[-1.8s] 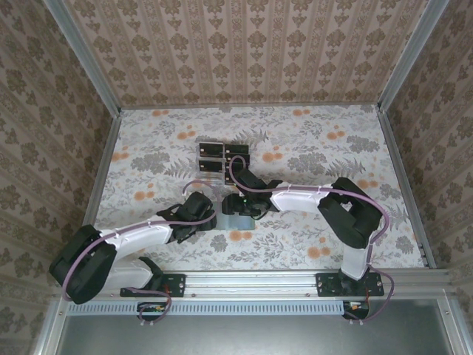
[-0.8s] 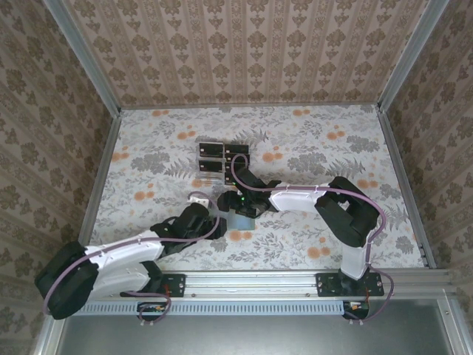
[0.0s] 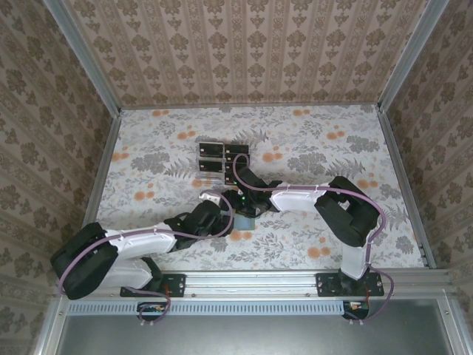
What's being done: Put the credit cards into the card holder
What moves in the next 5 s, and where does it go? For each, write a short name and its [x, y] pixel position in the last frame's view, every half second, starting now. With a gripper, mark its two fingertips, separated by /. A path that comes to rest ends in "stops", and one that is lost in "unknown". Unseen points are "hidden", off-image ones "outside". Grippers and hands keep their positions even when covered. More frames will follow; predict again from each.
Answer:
robot's left gripper: [211, 215]/[229, 219] [207, 217]/[226, 220] [207, 217]/[225, 220] [202, 218]/[221, 221] [188, 216]/[209, 217] [183, 220]/[205, 220] [176, 214]/[201, 209] [166, 209]/[190, 200] [160, 213]/[182, 201] stops
robot's right gripper: [219, 207]/[235, 212] [223, 204]/[239, 210] [226, 204]/[242, 210] [215, 201]/[232, 206] [207, 204]/[224, 209] [206, 201]/[224, 204] [227, 173]/[244, 166] [228, 176]/[236, 167] [211, 181]/[216, 173] [207, 180]/[211, 172] [210, 180]/[212, 176]

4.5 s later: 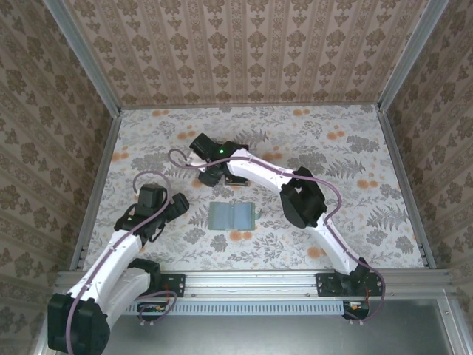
blue-green card holder: [232, 216] [232, 216] [232, 216] [232, 216] [232, 216] [232, 216] [232, 216] [232, 216] [233, 217] [237, 219] [244, 220]
robot's left gripper: [159, 215]/[182, 202] [160, 217]/[182, 204] [161, 219]/[182, 206] [162, 217]/[183, 204] [163, 218]/[184, 204] [163, 215]/[185, 203] [163, 209]/[185, 197] [165, 210]/[186, 198] [167, 209]/[189, 197] [175, 210]/[198, 202] [195, 208]/[220, 206]
robot's right gripper: [207, 179]/[211, 171] [210, 180]/[212, 176] [208, 179]/[208, 178] [202, 180]/[202, 179] [198, 165]/[198, 165] [227, 185]/[227, 185] [244, 203]/[245, 203] [237, 207]/[237, 207] [240, 213]/[241, 213] [250, 218]/[251, 218] [253, 212]/[253, 212]

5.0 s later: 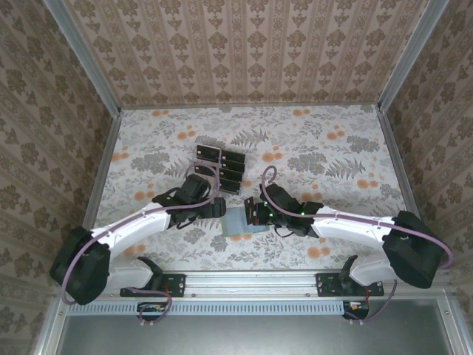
robot's left gripper: [195, 208]/[220, 206] [202, 212]/[227, 213] [197, 213]/[222, 213] [195, 212]/[220, 211] [196, 214]/[222, 215] [198, 214]/[223, 216] [200, 216]/[226, 219] [205, 216]/[230, 220] [206, 217]/[231, 221] [202, 215]/[227, 219] [200, 213]/[225, 217]
robot's right gripper: [253, 212]/[253, 212] [257, 214]/[258, 214] [251, 222]/[252, 222] [246, 220]/[247, 220] [248, 220]/[249, 220] [259, 218]/[259, 218] [258, 215]/[259, 215] [259, 215]/[259, 215] [259, 214]/[259, 214] [258, 213]/[258, 213] [255, 211]/[255, 211]

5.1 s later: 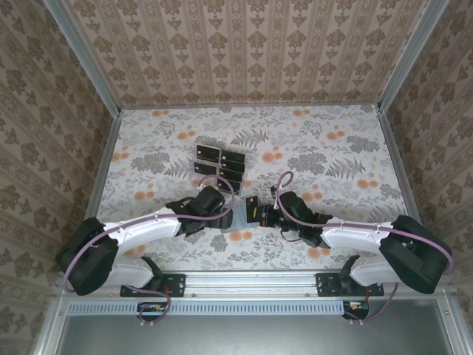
black credit card: [252, 209] [251, 210] [252, 216] [252, 220] [254, 211] [251, 211] [248, 211] [247, 210] stops
robot's right gripper: [255, 211]/[255, 211] [253, 210]/[253, 210] [254, 217]/[254, 217] [255, 222]/[255, 222] [257, 210]/[257, 210] [252, 209]/[253, 209] [252, 213]/[252, 213] [250, 212]/[251, 212] [248, 211]/[248, 211] [247, 213]/[247, 213] [248, 215]/[249, 215]

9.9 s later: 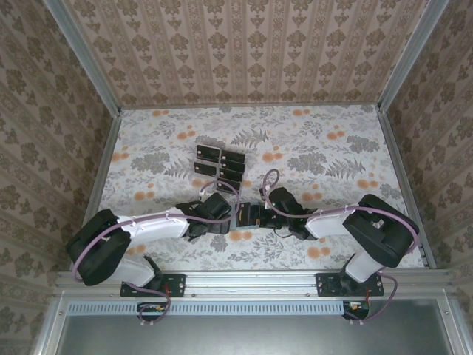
robot's right gripper: [241, 215]/[252, 217] [240, 214]/[251, 215] [239, 213]/[249, 214] [243, 213]/[253, 214] [244, 213]/[254, 215] [250, 216]/[254, 217] [247, 218]/[251, 218] [248, 217]/[255, 217] [251, 218]/[255, 218] [248, 217]/[251, 218] [243, 221]/[246, 221]

